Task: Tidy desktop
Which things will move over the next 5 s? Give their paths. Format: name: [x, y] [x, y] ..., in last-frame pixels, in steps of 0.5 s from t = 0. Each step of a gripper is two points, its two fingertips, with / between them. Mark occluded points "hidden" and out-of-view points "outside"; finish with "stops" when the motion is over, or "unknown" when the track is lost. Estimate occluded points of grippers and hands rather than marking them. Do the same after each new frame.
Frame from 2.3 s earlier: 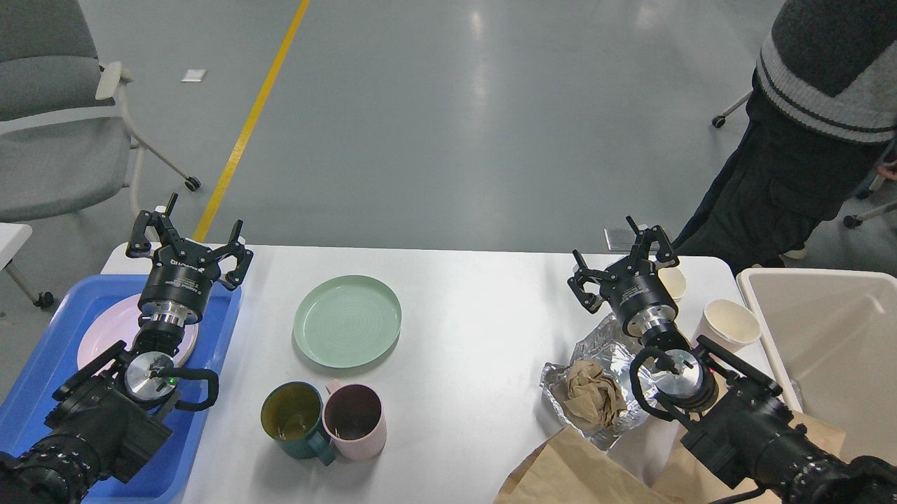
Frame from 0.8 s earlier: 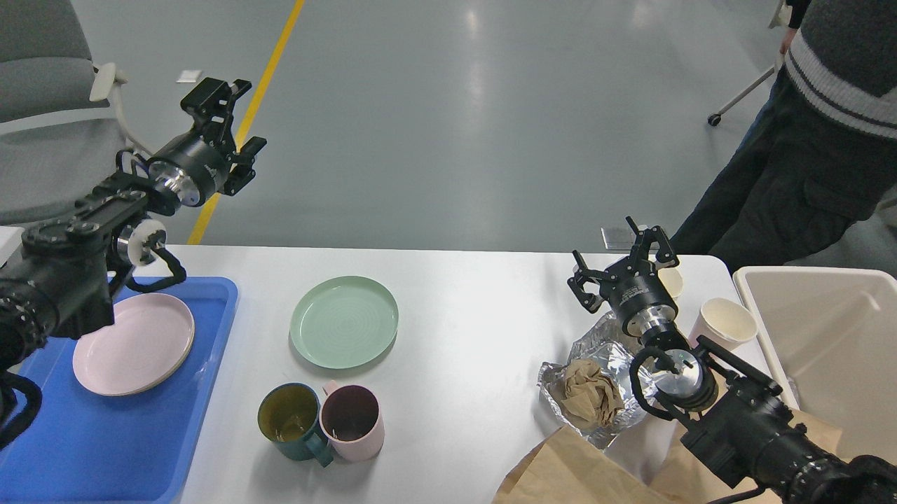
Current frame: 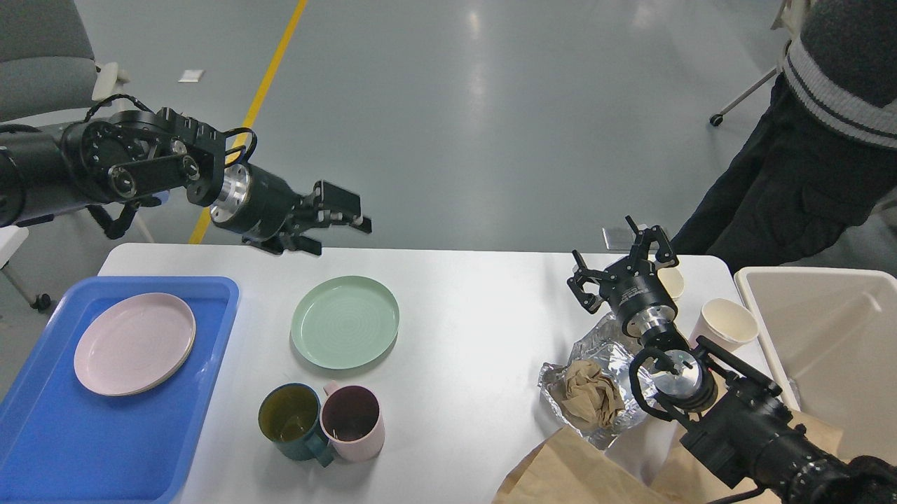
robot's left gripper: [369, 223]/[323, 243] [268, 247]/[208, 256] [276, 290]/[213, 298] [277, 290]/[214, 299] [282, 301]/[220, 308] [276, 365]/[210, 375] [238, 405]/[174, 400] [270, 407]/[212, 404] [288, 407]/[235, 409] [295, 417]/[252, 421] [288, 419]/[273, 421]

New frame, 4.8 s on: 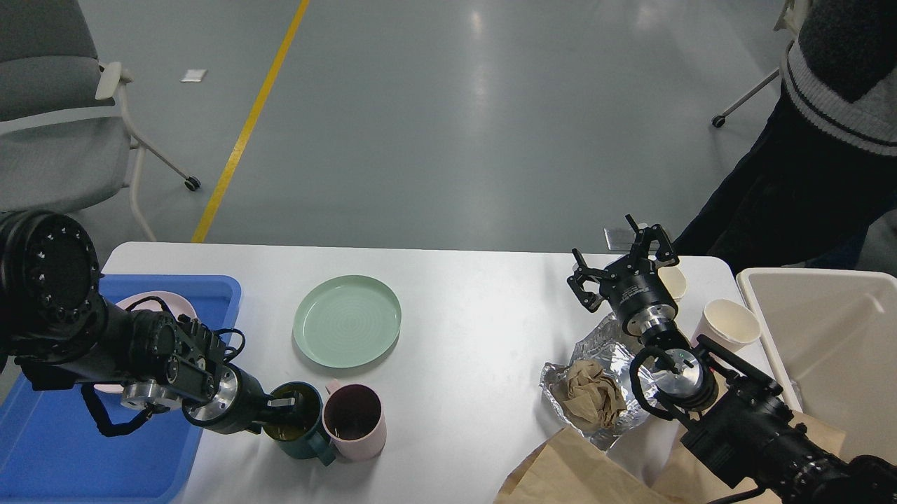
dark teal mug: [297, 421] [298, 427] [278, 403] [145, 365] [51, 426] [21, 439] [23, 445] stops
robot's left gripper: [294, 418]/[266, 421] [279, 426]/[279, 426] [258, 413]/[258, 413] [110, 341]/[110, 341] [5, 441]/[5, 441] outside [2, 439]/outside [5, 402]/outside [125, 275]/[58, 303] [299, 365]/[238, 374] [339, 396]/[282, 399]

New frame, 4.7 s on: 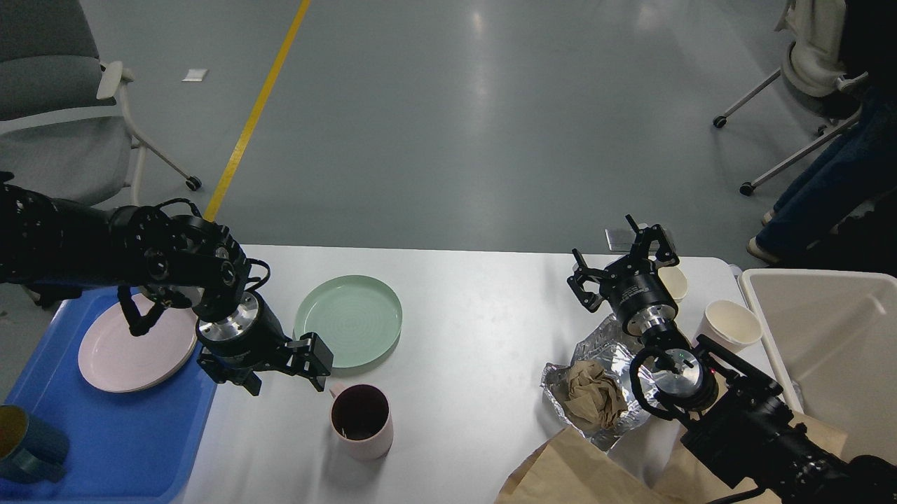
pink mug: [360, 421] [360, 421] [355, 425] [348, 431] [339, 433] [192, 352] [129, 420] [111, 443] [108, 437] stops
robot's left gripper: [320, 383]/[262, 387] [349, 411]/[292, 415] [352, 433]/[305, 436] [330, 444]/[330, 444] [316, 439]/[316, 439] [157, 342]/[157, 342] [99, 443]/[99, 443] [80, 457]/[71, 458] [107, 427]/[32, 438] [123, 306]/[47, 330] [270, 319]/[228, 353]

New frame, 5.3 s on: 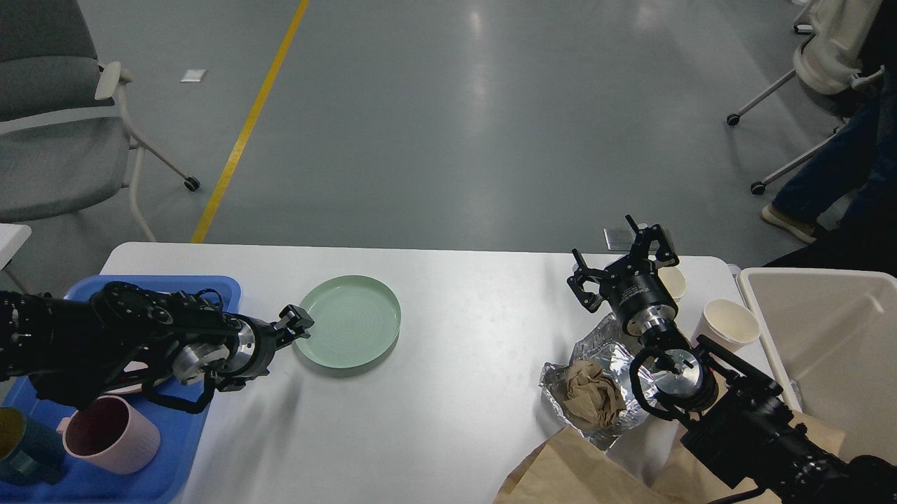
light green plate: [348, 322] [348, 322] [348, 322] [348, 323] [348, 324] [348, 326] [288, 310] [117, 322] [118, 318] [136, 339] [139, 339]
robot's left gripper: [299, 335]/[264, 366] [308, 337]/[281, 366] [300, 346]/[287, 361] [302, 350]/[293, 362] [303, 356]/[299, 361] [305, 361]/[305, 361] [222, 331]/[222, 331] [32, 340]/[32, 340] [52, 349]/[51, 349] [91, 342]/[42, 381] [59, 275]/[17, 326]

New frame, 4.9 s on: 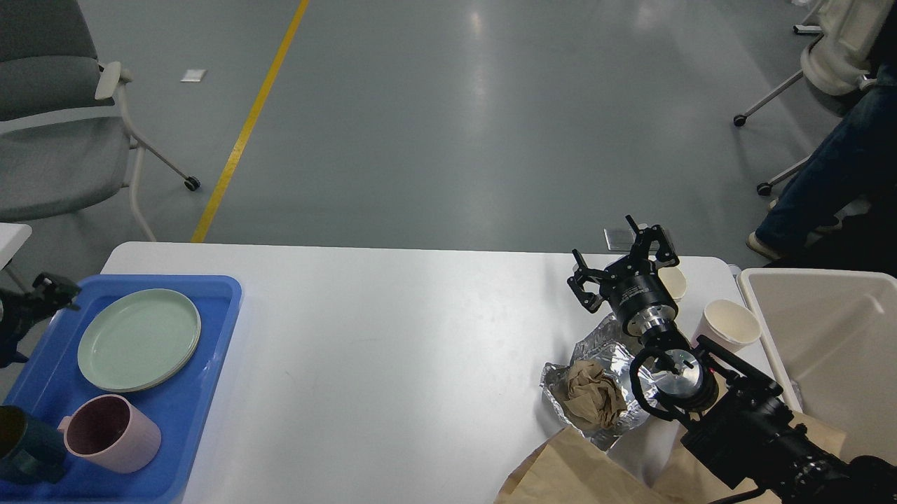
robot's left gripper: [63, 294]/[17, 343] [91, 154]/[103, 213] [145, 79]/[177, 134] [192, 101]/[236, 146] [228, 178]/[264, 219] [174, 163]/[221, 194] [159, 155]/[207, 185] [229, 175]/[272, 210] [210, 182]/[259, 211] [247, 188]/[294, 222] [246, 190]/[294, 222]

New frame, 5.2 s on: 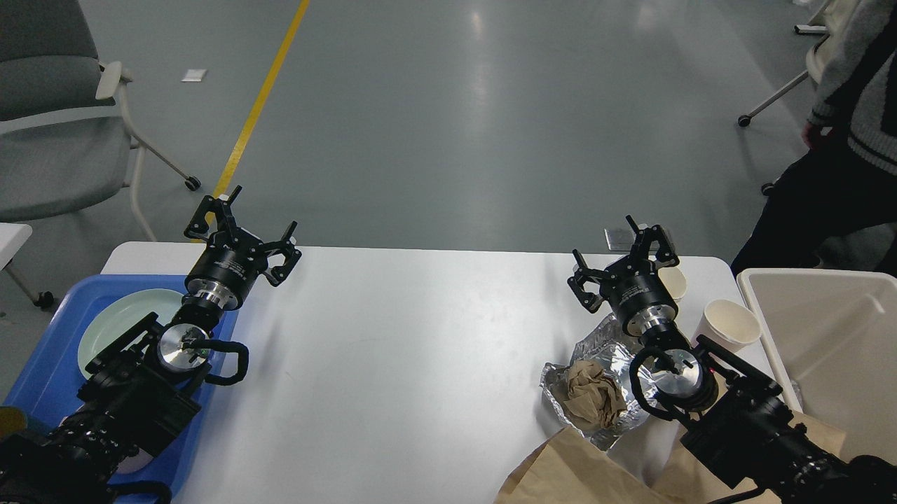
brown paper bag: [579, 486] [579, 486] [579, 486] [579, 486] [579, 486] [579, 486] [579, 486] [574, 487] [552, 486] [517, 450] [486, 374]
robot's right gripper: [628, 217]/[580, 247] [629, 153]/[580, 189] [605, 52]/[613, 106] [620, 136]/[661, 177] [583, 382]/[656, 403] [568, 364]/[633, 398] [573, 469]/[639, 501] outside outside [557, 503]/[557, 503] [539, 355]/[539, 355]

